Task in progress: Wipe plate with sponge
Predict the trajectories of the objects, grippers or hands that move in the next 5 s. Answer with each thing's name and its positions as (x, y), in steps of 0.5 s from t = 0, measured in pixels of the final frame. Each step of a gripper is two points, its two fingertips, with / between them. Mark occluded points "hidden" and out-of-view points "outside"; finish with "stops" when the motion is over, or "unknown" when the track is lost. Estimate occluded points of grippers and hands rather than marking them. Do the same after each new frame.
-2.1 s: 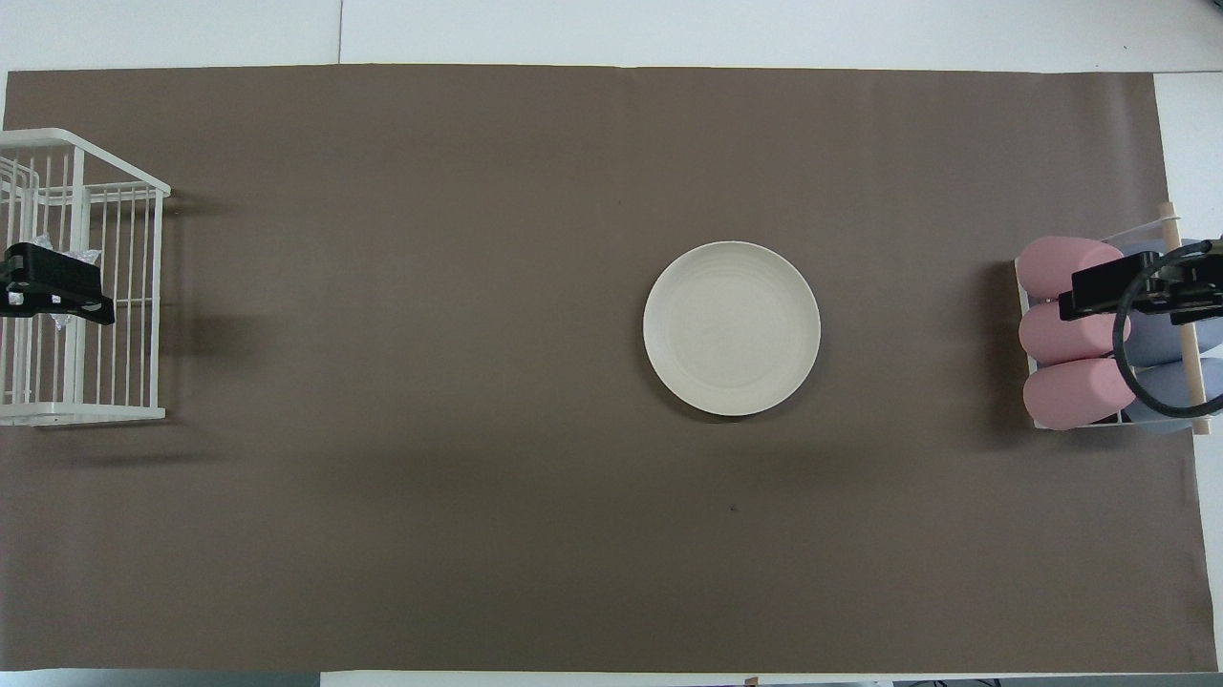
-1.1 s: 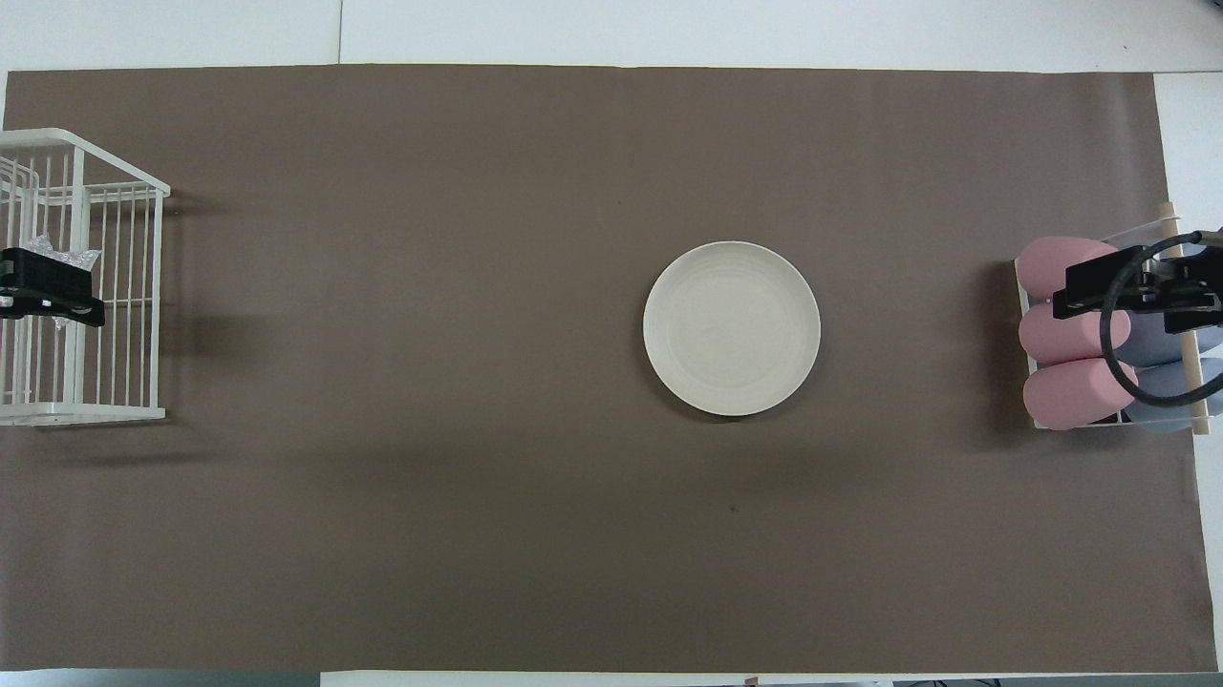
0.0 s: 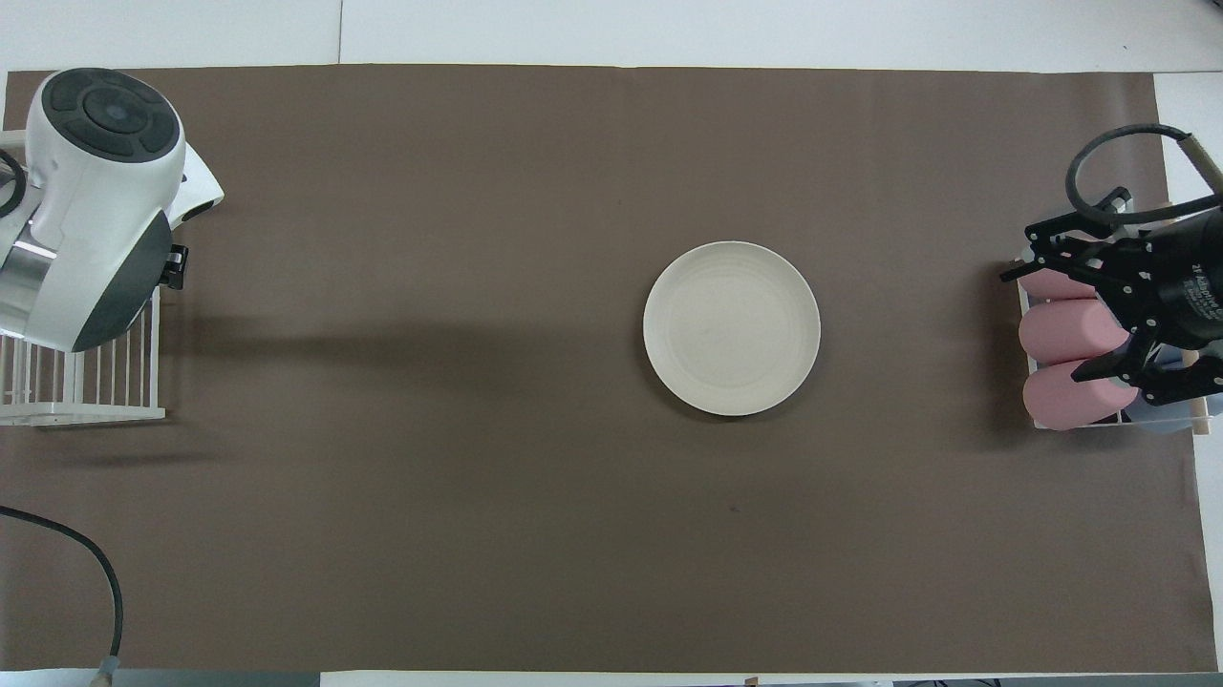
silver mesh sponge: hidden hidden hidden hidden hidden (220, 298) (290, 289) (405, 353) (478, 407) (511, 446) (535, 478)
robot's left gripper: (138, 282)/(32, 260) (131, 289)/(31, 261) (118, 292)/(25, 268) (66, 283)/(54, 280) (68, 279)/(62, 278) (202, 282)/(197, 283) (297, 283)/(295, 287) (369, 340)/(369, 344) (452, 409)/(453, 411) (515, 461)/(515, 462) (513, 468)/(513, 468)
robot's right gripper: (1077, 365)/(1009, 275) (1049, 382)/(999, 279) (1040, 400)/(990, 297) (1012, 411)/(959, 308) (1001, 415)/(946, 313) (997, 418)/(950, 312) (971, 411)/(934, 302) (796, 458)/(766, 345) (665, 489)/(652, 373) (578, 547)/(564, 437) (572, 547)/(558, 441)

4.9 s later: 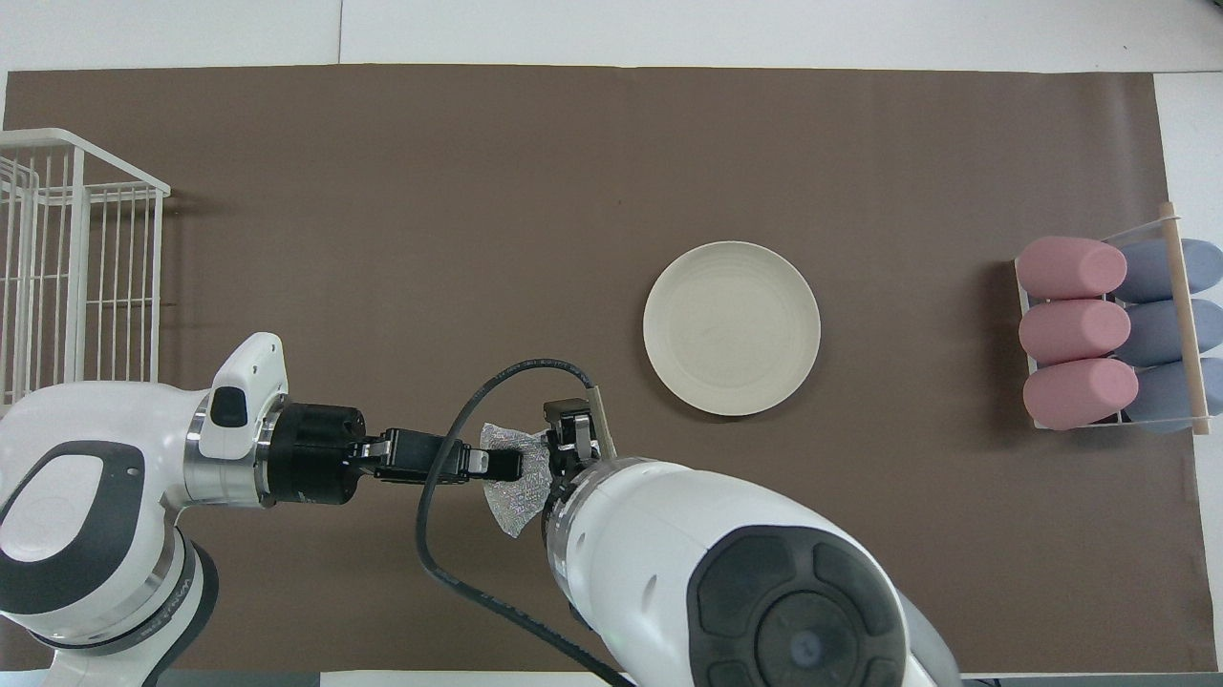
silver mesh sponge: (535, 475) (535, 484) (543, 484) (562, 472) (641, 389) (669, 367) (745, 340) (727, 341) (696, 346) (734, 330) (729, 331)
robot's left gripper: (514, 466)/(514, 467) (512, 473)/(513, 474) (511, 480)/(511, 480) (502, 475)/(504, 482) (460, 467)/(450, 483) (424, 468)/(390, 478) (367, 445)/(313, 448) (332, 442)/(265, 445) stops
robot's right gripper: (572, 550)/(558, 443) (564, 529)/(552, 438) (556, 485)/(553, 471) (566, 477)/(563, 466) (678, 370)/(674, 363) (708, 356)/(704, 350) (758, 327)/(754, 322) (750, 327)/(746, 322) (697, 341)/(694, 336) (755, 314)/(751, 309) (739, 320)/(735, 315)

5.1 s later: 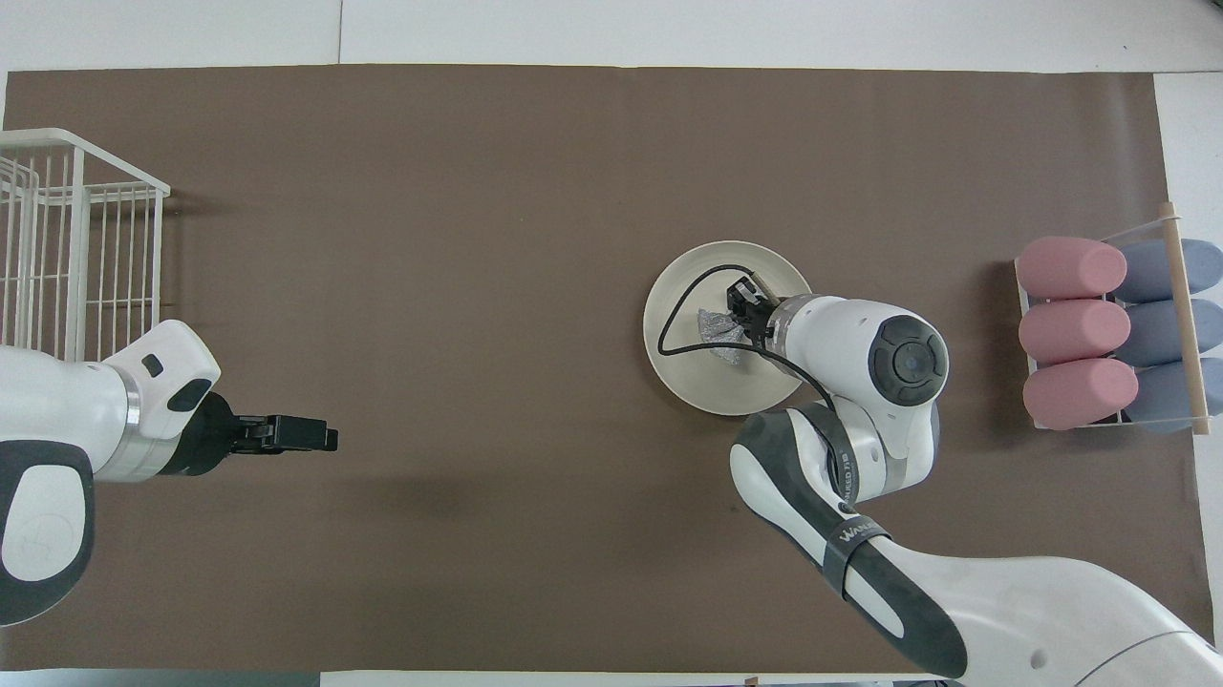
silver mesh sponge: (726, 332) (690, 345) (652, 353) (625, 357) (592, 368) hidden hidden hidden (596, 378) (573, 365) (485, 368)
robot's left gripper: (330, 439)/(263, 443) (330, 438)/(263, 444) (330, 434)/(264, 442) (395, 398)/(356, 428) (414, 343)/(414, 402) (507, 379)/(495, 432) (556, 395)/(542, 429) (550, 397)/(549, 400) (548, 389)/(547, 392) (514, 380)/(512, 384) (432, 379)/(430, 382)
robot's right gripper: (728, 325)/(725, 319) (701, 337)/(698, 331) (666, 343)/(662, 336) (639, 351)/(635, 341) (604, 392)/(601, 381) (600, 396)/(597, 385) (601, 395)/(599, 384) (604, 394)/(601, 383) (739, 400)/(690, 331) (1003, 327)/(899, 280) (1164, 305)/(1051, 298)

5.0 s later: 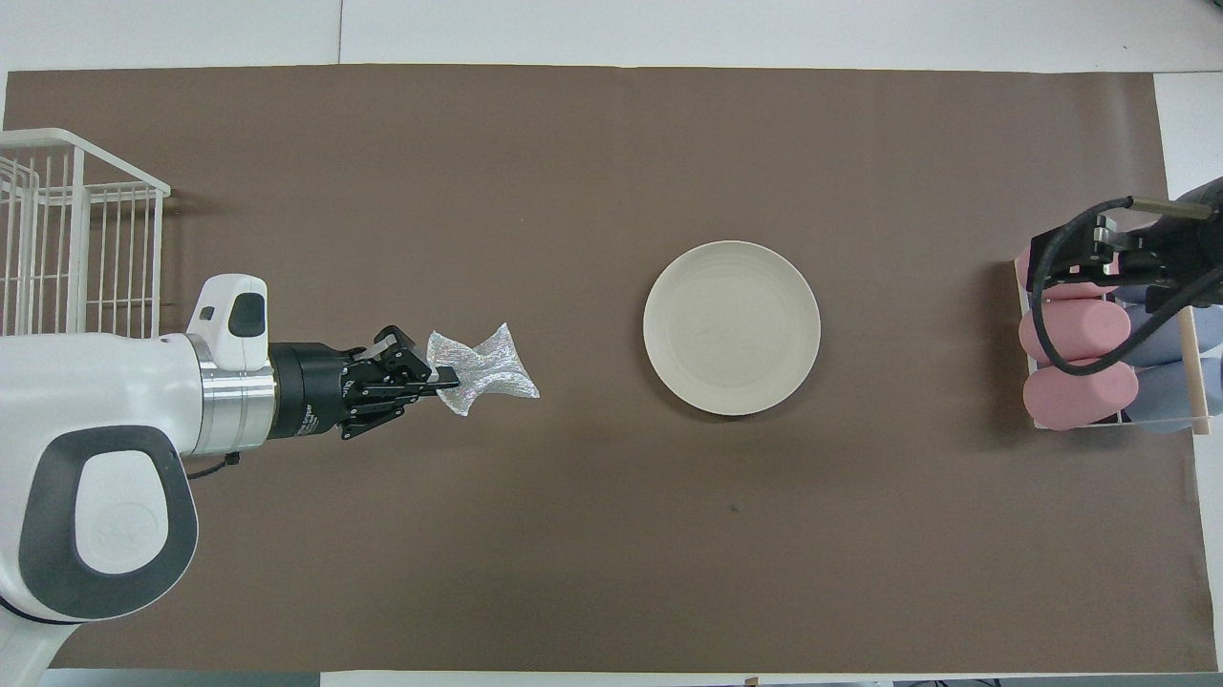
silver mesh sponge: (483, 368) (359, 404) (190, 402) hidden hidden hidden (36, 275) (36, 278) (39, 273) hidden (48, 263)
robot's left gripper: (431, 379)/(428, 383) (312, 408)/(308, 410) (173, 386)/(167, 387) (46, 324)/(39, 325) outside (39, 258)/(34, 258) (50, 264)/(44, 265) (77, 260)/(14, 269) (97, 255)/(2, 269) (143, 256)/(48, 290) (136, 258)/(42, 310)
robot's right gripper: (1166, 306)/(1053, 299) (1210, 300)/(1101, 300) (1186, 295)/(1080, 296) stops

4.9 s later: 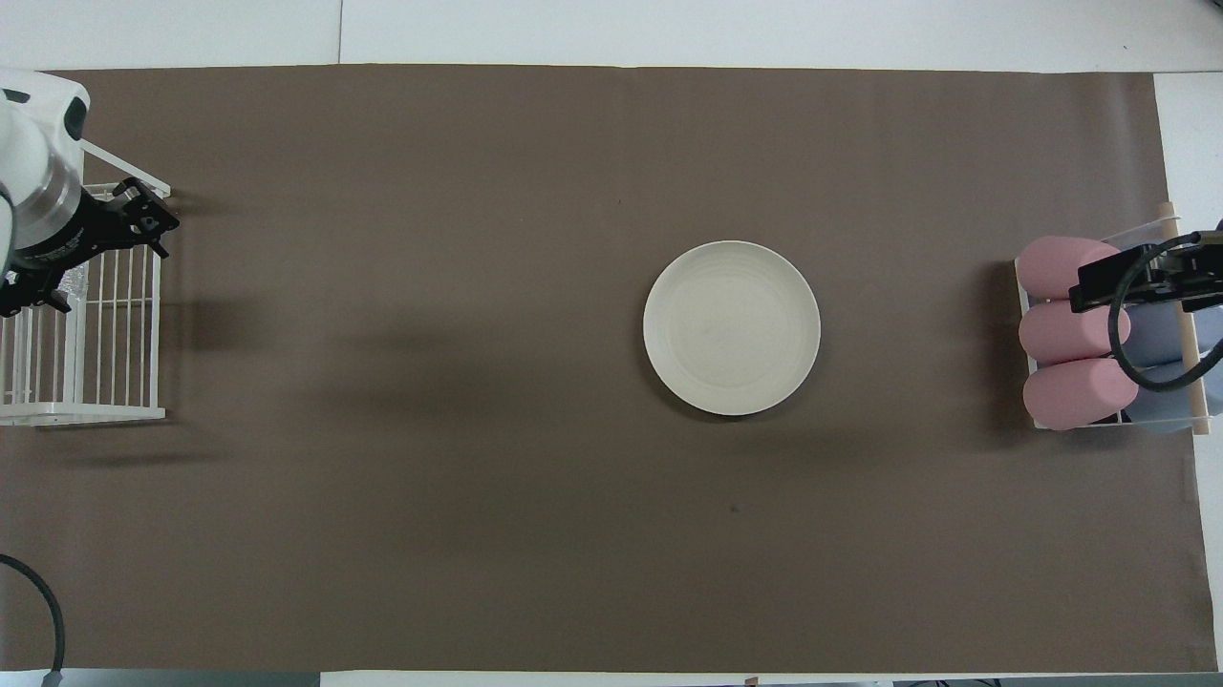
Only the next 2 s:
robot's left gripper: (152, 251)/(60, 301) (120, 314)/(13, 353) (118, 341)/(11, 372) (119, 334)/(13, 369) (119, 334)/(13, 362)

